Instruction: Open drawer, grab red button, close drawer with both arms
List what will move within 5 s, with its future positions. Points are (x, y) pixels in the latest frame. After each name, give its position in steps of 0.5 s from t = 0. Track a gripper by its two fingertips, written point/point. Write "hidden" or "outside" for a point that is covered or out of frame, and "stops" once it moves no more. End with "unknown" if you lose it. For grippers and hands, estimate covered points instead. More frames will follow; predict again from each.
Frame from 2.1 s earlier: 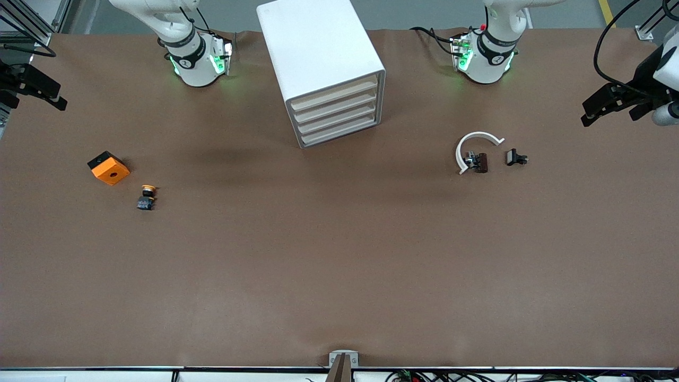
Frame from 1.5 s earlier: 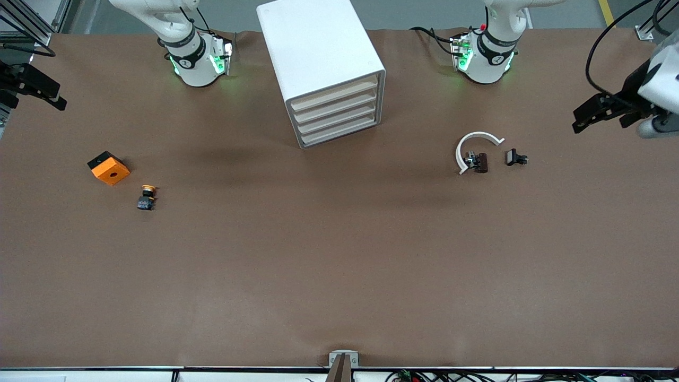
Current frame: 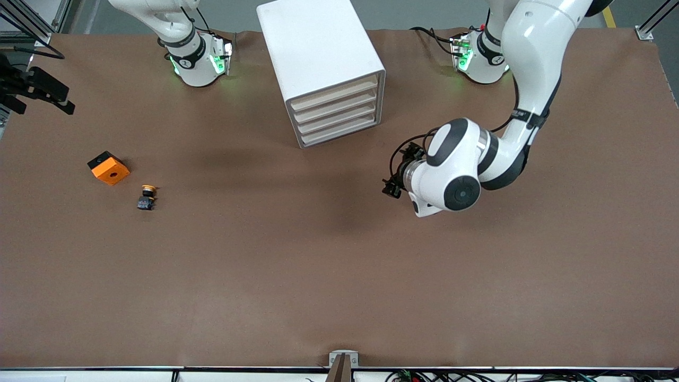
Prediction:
white drawer: (326, 77) (326, 77) (326, 77) (326, 77) (326, 77) (326, 79) (330, 88) (335, 102) (341, 116) (344, 124) (344, 124)
robot's left gripper: (385, 179)/(400, 152) (359, 161)/(367, 133) (345, 146)/(345, 123) (342, 126)/(339, 114) (344, 112)/(342, 103) (342, 106)/(341, 104) (349, 124)/(348, 121) (365, 151)/(364, 148) (366, 172)/(364, 153) (403, 213)/(407, 181) (461, 229)/(470, 194)
robot's right gripper: (27, 110)/(72, 111) (63, 124)/(106, 125) (98, 134)/(140, 136) (125, 138)/(165, 144) (169, 129)/(207, 134) (186, 126)/(222, 133) (219, 123)/(254, 133) (268, 118)/(299, 134) (304, 112)/(330, 133) (326, 116)/(349, 137) (328, 119)/(351, 140)

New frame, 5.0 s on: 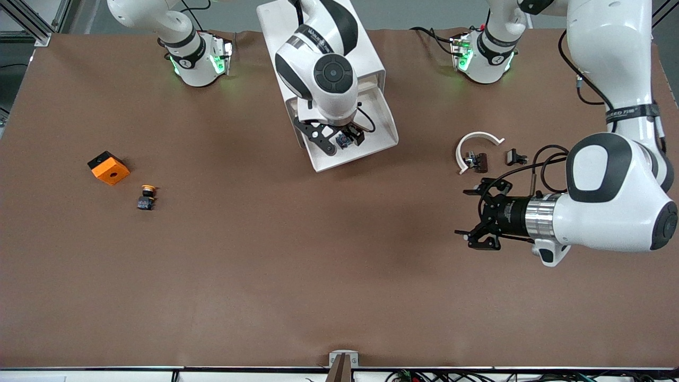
white drawer: (344, 124) (344, 124) (344, 124) (344, 124) (344, 124) (343, 123) (341, 119) (332, 96) (327, 81) stops
red button with black base: (349, 137) (349, 137) (349, 137) (349, 137) hidden hidden (210, 153) (165, 183) (161, 200) stops
robot's left gripper: (458, 230)/(466, 194) (451, 234)/(475, 209) (412, 232)/(440, 216) (403, 204)/(431, 193) (396, 189)/(424, 180) (378, 175)/(406, 169) (360, 157)/(387, 151) (344, 137)/(371, 131) (337, 123)/(364, 119) (332, 117)/(359, 113) (341, 148)/(368, 141)
robot's right gripper: (329, 119)/(352, 139) (329, 126)/(351, 146) (332, 129)/(352, 148) (338, 135)/(348, 144) (335, 138)/(345, 147) (283, 141)/(297, 148) (199, 164)/(215, 166) (154, 200)/(169, 198) (154, 213)/(167, 212) (153, 208)/(165, 207) (161, 205)/(173, 205)

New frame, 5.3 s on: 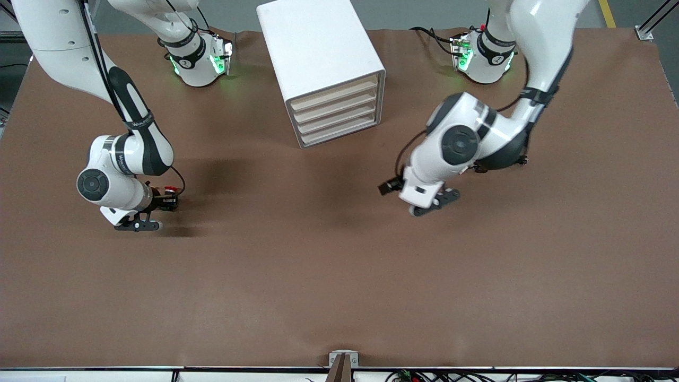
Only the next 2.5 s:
robot's left gripper: (386, 189)/(413, 177) (474, 226)/(501, 211) (557, 213)/(593, 200) (574, 157)/(619, 146) (577, 121)/(623, 114) (569, 116)/(616, 112)
robot's right gripper: (160, 205)/(173, 205) (148, 199)/(176, 199) (146, 172)/(177, 175) (109, 143)/(145, 144) (56, 137)/(98, 137) (26, 132)/(70, 132)

